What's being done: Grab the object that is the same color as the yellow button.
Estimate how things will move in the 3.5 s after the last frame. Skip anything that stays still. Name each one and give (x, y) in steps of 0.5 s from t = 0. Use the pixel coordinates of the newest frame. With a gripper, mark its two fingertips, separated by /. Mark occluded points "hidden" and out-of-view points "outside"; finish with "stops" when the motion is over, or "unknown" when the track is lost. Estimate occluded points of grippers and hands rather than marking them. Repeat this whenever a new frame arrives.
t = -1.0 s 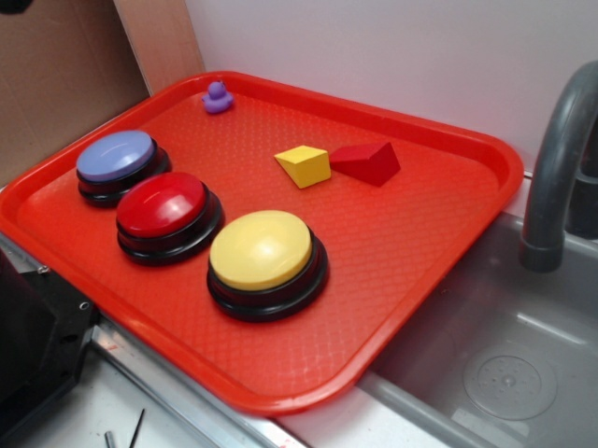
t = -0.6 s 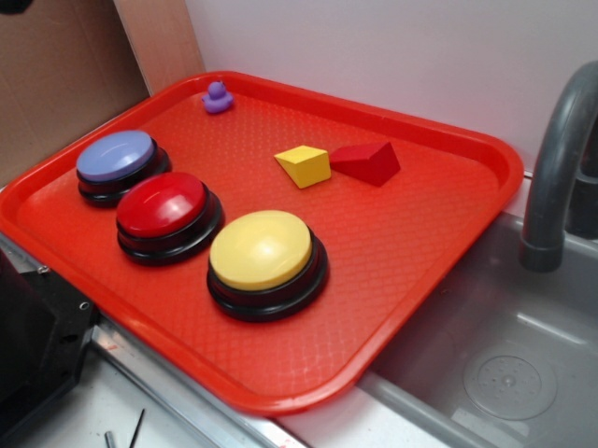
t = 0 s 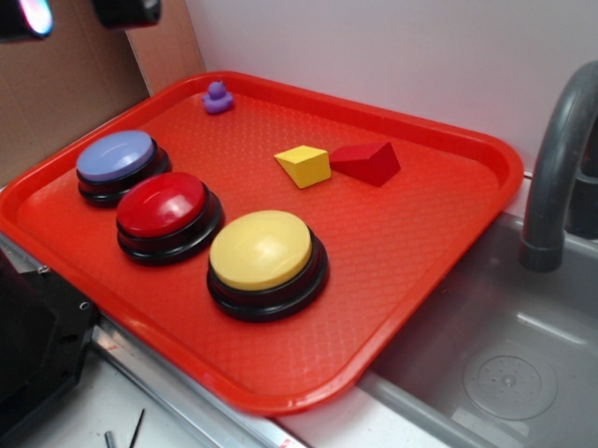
yellow wedge block: (306, 164) (306, 164) (306, 164) (307, 164) (314, 161) (302, 152) (295, 147) hidden
red wedge block: (368, 162) (368, 162) (368, 162) (372, 164) (394, 175) (399, 179) stops
robot's right gripper: (45, 41)/(134, 28) (183, 95)/(262, 64) (247, 145)/(313, 113) (285, 180)/(346, 152) (297, 184)/(350, 160) (298, 183)/(346, 164) (256, 113)/(316, 105) outside

